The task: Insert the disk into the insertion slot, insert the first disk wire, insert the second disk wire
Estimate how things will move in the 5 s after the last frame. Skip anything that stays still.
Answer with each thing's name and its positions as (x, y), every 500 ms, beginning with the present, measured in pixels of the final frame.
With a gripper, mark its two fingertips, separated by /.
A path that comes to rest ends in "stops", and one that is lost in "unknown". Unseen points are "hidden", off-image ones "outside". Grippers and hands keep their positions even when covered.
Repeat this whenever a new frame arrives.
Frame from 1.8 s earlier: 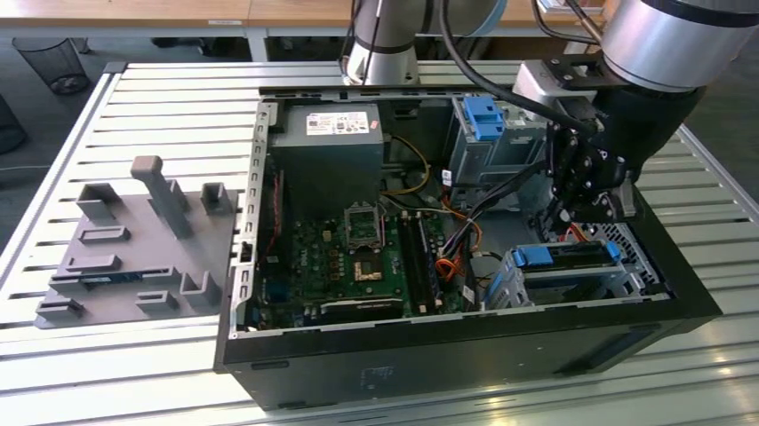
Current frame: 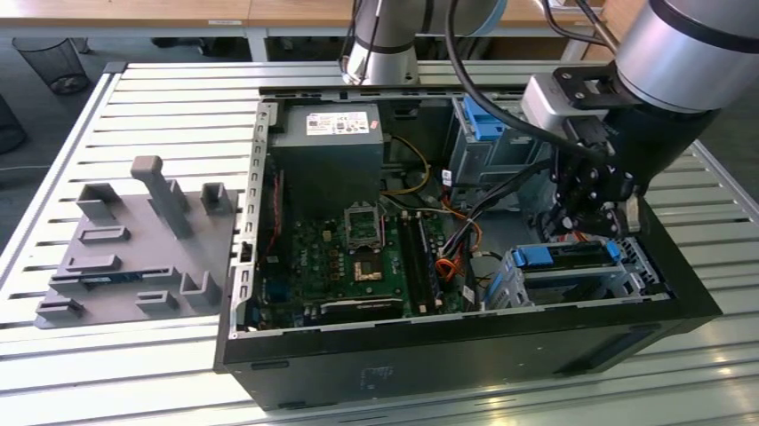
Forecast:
gripper: (556, 226)/(558, 229) (558, 230)/(560, 234) (557, 228)/(559, 232) (559, 233)/(561, 237) (561, 237)/(563, 241) stops

